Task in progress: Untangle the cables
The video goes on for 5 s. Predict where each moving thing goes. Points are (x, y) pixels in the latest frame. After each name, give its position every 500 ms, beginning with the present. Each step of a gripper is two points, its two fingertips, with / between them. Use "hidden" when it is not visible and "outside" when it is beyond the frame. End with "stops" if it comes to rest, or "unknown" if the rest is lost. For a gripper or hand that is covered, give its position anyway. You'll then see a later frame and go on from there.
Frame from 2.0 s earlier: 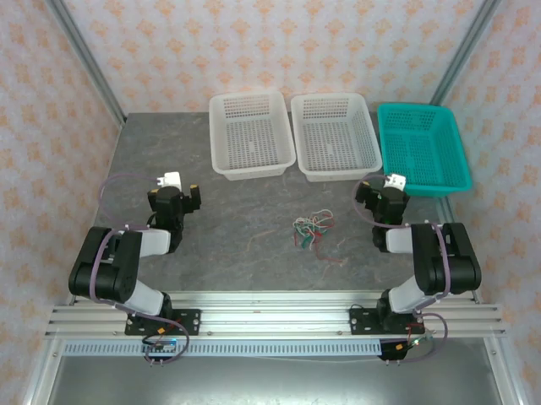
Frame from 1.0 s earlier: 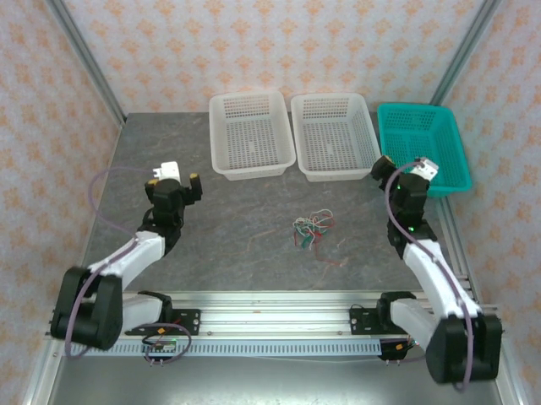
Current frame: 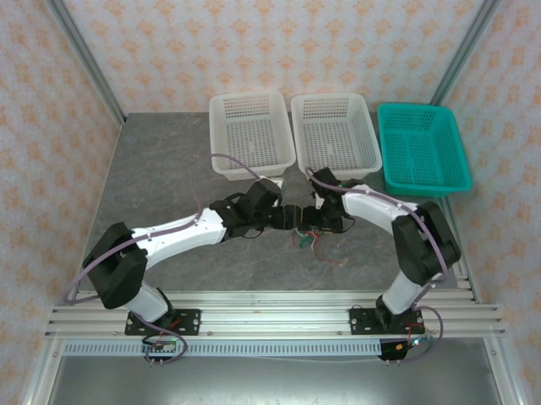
red cable: (320, 242) (312, 238) (290, 216) (285, 209) (298, 209) (302, 213) (298, 213) (289, 193) (272, 186) (289, 193) (298, 175)
red cable: (309, 230) (305, 222) (297, 201) (294, 195) (322, 231) (319, 225) (320, 228) (302, 215) (283, 217) (287, 228) (292, 221)
green cable: (308, 233) (302, 225) (291, 203) (289, 194) (315, 222) (320, 219) (324, 223) (306, 211) (292, 211) (298, 219) (304, 214)
white cable: (309, 224) (303, 217) (294, 193) (291, 184) (322, 219) (328, 228) (328, 228) (305, 220) (285, 219) (292, 230) (298, 219)
robot's left gripper: (277, 212)/(297, 214) (268, 207)/(289, 215) (268, 194)/(281, 197) (277, 197)/(279, 197) (266, 191)/(266, 191) (286, 207)/(286, 207) (287, 204)/(287, 204) (282, 199)/(282, 200) (235, 171)/(235, 171) (261, 176)/(261, 176) (233, 171)/(248, 167)
robot's right gripper: (304, 229)/(324, 230) (309, 223)/(310, 223) (300, 197)/(300, 197) (297, 190)/(297, 190) (325, 226)/(328, 229) (329, 204)/(349, 207) (300, 221)/(318, 203) (296, 204)/(302, 199) (288, 197)/(295, 196) (298, 209)/(300, 209) (305, 199)/(307, 199)

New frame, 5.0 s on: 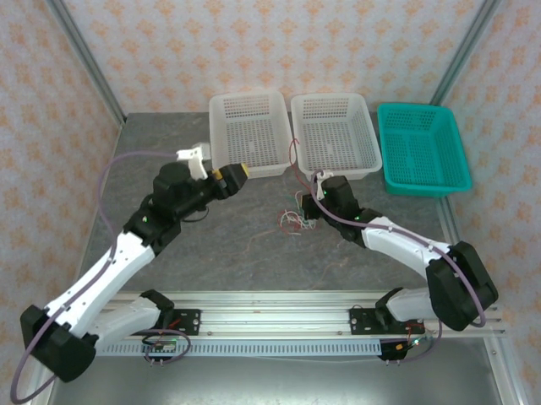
red cable: (298, 175) (287, 181) (288, 174) (276, 167) (287, 167) (282, 167) (277, 167) (273, 169) (278, 175) (265, 172) (231, 164)
red cable: (292, 221) (287, 226) (285, 212) (296, 211) (293, 213) (286, 212) (279, 210) (274, 212) (277, 220) (283, 221) (294, 230)
green cable: (304, 214) (298, 217) (294, 205) (290, 195) (297, 191) (292, 192) (288, 192) (284, 195) (284, 201) (289, 204) (299, 214)
white cable: (298, 219) (292, 223) (286, 213) (297, 203) (298, 203) (291, 205) (285, 207) (279, 213) (281, 223) (286, 222) (295, 230)
robot's left gripper: (232, 172)/(247, 168) (292, 180)/(304, 176) (292, 169)/(292, 169) (272, 163)/(272, 162) (287, 159)/(287, 159) (288, 158)/(288, 158) (260, 134)/(261, 133) (279, 168)/(279, 168) (280, 170)/(280, 170) (255, 168)/(256, 168) (205, 159)/(205, 159)
robot's right gripper: (305, 198)/(307, 198) (296, 202)/(297, 202) (296, 197)/(301, 197) (291, 216)/(304, 217) (299, 204)/(325, 200) (296, 197)/(303, 196) (305, 227)/(310, 227) (301, 197)/(316, 194) (286, 211)/(294, 211) (288, 206)/(288, 207) (302, 221)/(304, 221)

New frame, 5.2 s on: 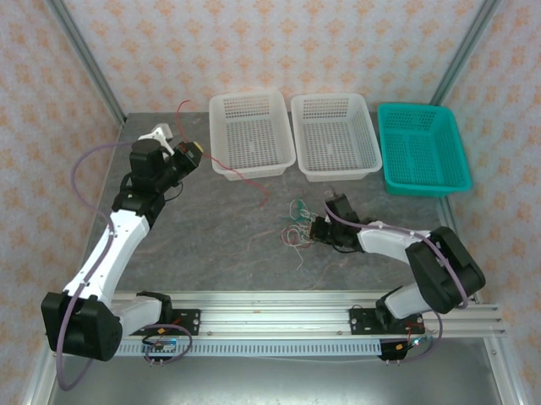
red cable: (220, 161) (224, 150) (236, 85) (253, 131) (248, 147) (240, 145) stops
green cable: (303, 217) (307, 218) (308, 219) (308, 219) (308, 219) (308, 219) (308, 219) (305, 218) (300, 216) (298, 221) (299, 231)
white cable: (298, 232) (303, 231) (303, 231) (303, 231) (303, 231) (303, 231) (303, 231) (299, 233) (291, 235) (289, 238) (291, 246)
robot's left gripper: (198, 147)/(199, 147) (216, 144)/(216, 144) (224, 66)/(224, 66) (247, 131)/(247, 131) (235, 135)/(249, 133) (225, 120)/(248, 119) (262, 179)/(283, 183) (261, 182)/(282, 183) (273, 187)/(290, 183) (279, 187)/(295, 183) (275, 194)/(292, 191)
robot's right gripper: (314, 232)/(316, 232) (315, 195)/(337, 200) (324, 172)/(347, 178) (324, 177)/(348, 184) (323, 177)/(346, 184) (320, 180)/(344, 187) (307, 212)/(329, 218) (310, 226)/(310, 226) (299, 222)/(300, 222) (300, 224)/(301, 223) (300, 241)/(301, 242)

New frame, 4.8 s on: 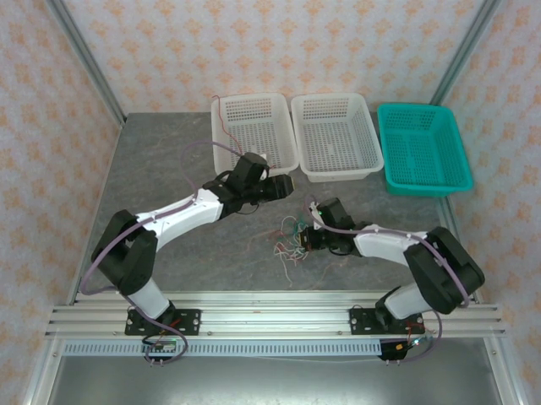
red cable: (291, 237) (289, 240) (289, 242) (289, 242) (289, 242) (298, 224) (303, 180) (291, 158) (279, 137) (273, 113) (279, 126)
green cable: (298, 230) (299, 232) (297, 236) (297, 236) (297, 236) (304, 230) (310, 231) (309, 231) stops
robot's left gripper: (273, 189)/(290, 185) (290, 201)/(305, 199) (292, 202)/(307, 201) (294, 202)/(307, 202) (300, 204)/(300, 204) (311, 180)/(311, 180) (290, 113)/(291, 113) (263, 42)/(263, 42) (244, 29)/(244, 29) (267, 50)/(267, 50) (260, 48)/(260, 47)
robot's right gripper: (302, 239)/(303, 239) (300, 244)/(303, 244) (309, 222)/(331, 226) (327, 210)/(348, 219) (326, 211)/(346, 220) (301, 218)/(313, 219) (307, 222)/(314, 223) (309, 223)/(318, 224) (302, 224)/(321, 226) (286, 169)/(311, 159) (282, 160)/(282, 160)

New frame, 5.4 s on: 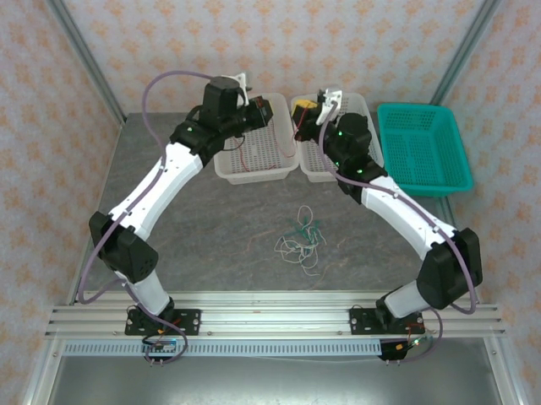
red cable: (284, 138) (271, 138) (258, 139) (251, 132) (262, 134) stops
green cable: (306, 230) (306, 230) (306, 230) (306, 230) (306, 230) (306, 230) (305, 230) (304, 230) (302, 230) (296, 222) (294, 217)
white cable: (300, 243) (300, 243) (300, 243) (300, 243) (300, 243) (300, 243) (299, 243) (299, 243) (297, 241) (299, 228) (297, 222)
robot's left gripper: (268, 106)/(269, 106) (231, 101)/(231, 101) (229, 120)/(229, 120) (230, 93)/(230, 93) (228, 117)/(249, 113) (198, 91)/(229, 80) (263, 186)/(290, 192) (276, 213)/(292, 210) (286, 219)/(297, 213) (293, 209)/(293, 209) (279, 186)/(279, 185)
robot's right gripper: (295, 103)/(296, 103) (264, 86)/(264, 86) (252, 136)/(262, 136) (264, 145)/(280, 140) (280, 160)/(301, 152) (307, 158)/(332, 158) (312, 217)/(332, 223) (309, 234)/(315, 236) (309, 230)/(313, 232) (311, 230)/(316, 232) (332, 228)/(343, 233)

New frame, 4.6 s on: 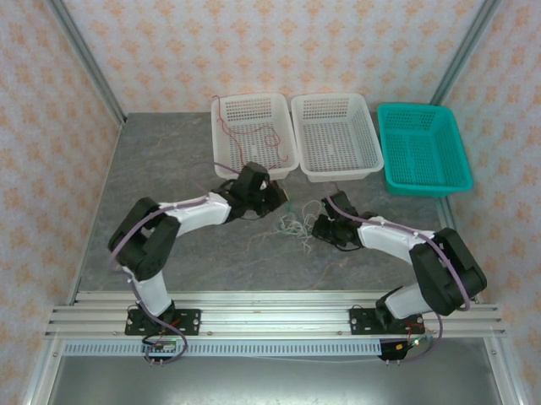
green cable: (295, 219) (294, 217) (293, 214) (292, 211) (288, 205) (291, 206) (285, 207) (278, 213) (279, 209) (266, 205) (256, 196)
white cable: (299, 225) (296, 221) (292, 217) (289, 213) (300, 219) (314, 219) (312, 221) (301, 227) (303, 225) (292, 219) (289, 216)
robot's left gripper: (286, 199)/(286, 199) (280, 189)/(280, 189) (286, 185)/(286, 185) (278, 175)/(278, 175) (231, 151)/(231, 151) (205, 152)/(205, 152) (199, 152)/(200, 152) (223, 154)/(223, 154) (219, 149)/(219, 149) (190, 146)/(190, 146) (166, 138)/(166, 138)
robot's right gripper: (317, 231)/(323, 233) (329, 222)/(345, 229) (292, 222)/(309, 210) (283, 212)/(283, 211) (294, 217)/(294, 217) (314, 215)/(315, 215) (305, 218)/(310, 217) (285, 215)/(302, 200) (264, 211)/(270, 205) (274, 212)/(278, 210) (288, 216)/(288, 216)

